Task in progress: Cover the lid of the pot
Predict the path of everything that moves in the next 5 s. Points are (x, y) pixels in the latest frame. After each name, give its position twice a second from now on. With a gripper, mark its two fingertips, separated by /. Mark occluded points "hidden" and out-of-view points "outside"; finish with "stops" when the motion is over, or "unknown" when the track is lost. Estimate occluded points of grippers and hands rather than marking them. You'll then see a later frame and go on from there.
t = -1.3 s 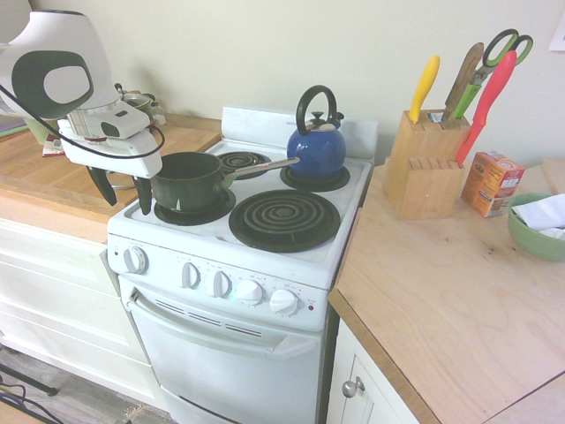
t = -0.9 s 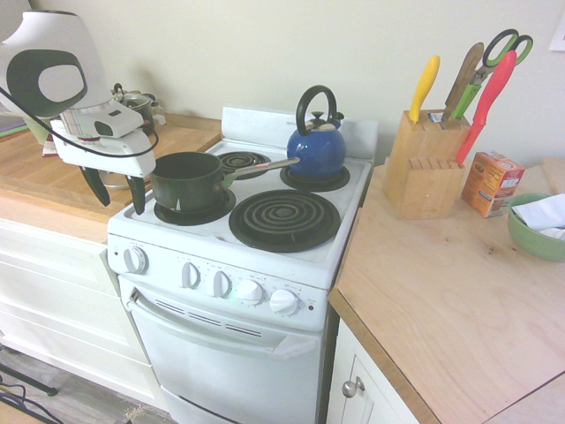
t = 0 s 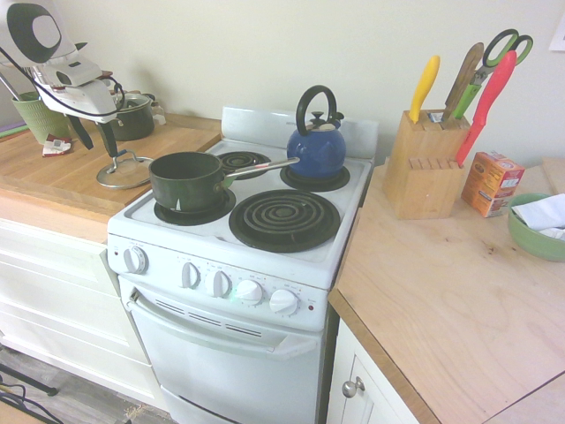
glass pot lid: (125, 171) (125, 171) (125, 171) (125, 171) (125, 171) (127, 171) (123, 165) (128, 134) (144, 129) (166, 144) (177, 156)
robot gripper: (90, 148)/(114, 156) (112, 148)/(129, 159) (115, 156)/(127, 166) (116, 161)/(124, 169) (118, 165)/(122, 169) (121, 165)/(124, 167) (120, 156)/(123, 159) (128, 123)/(131, 126) (145, 117)/(148, 119) (167, 131)/(168, 133) (177, 143)/(179, 146)

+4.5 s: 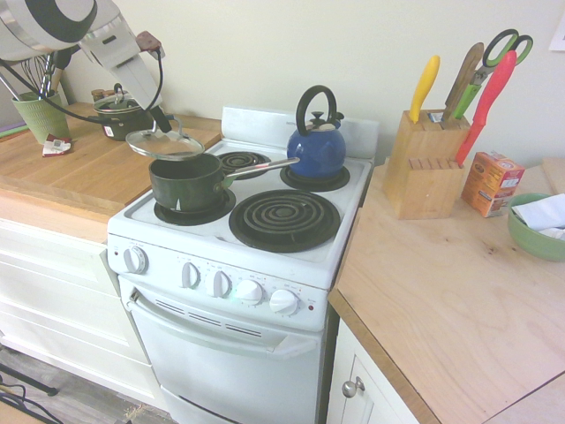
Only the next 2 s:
glass pot lid: (165, 143) (177, 156) (180, 158) (182, 161) (184, 163)
robot gripper: (166, 130)/(168, 132) (177, 142)/(178, 145) (179, 146)/(181, 149) (181, 149)/(182, 152) (182, 152)/(184, 155)

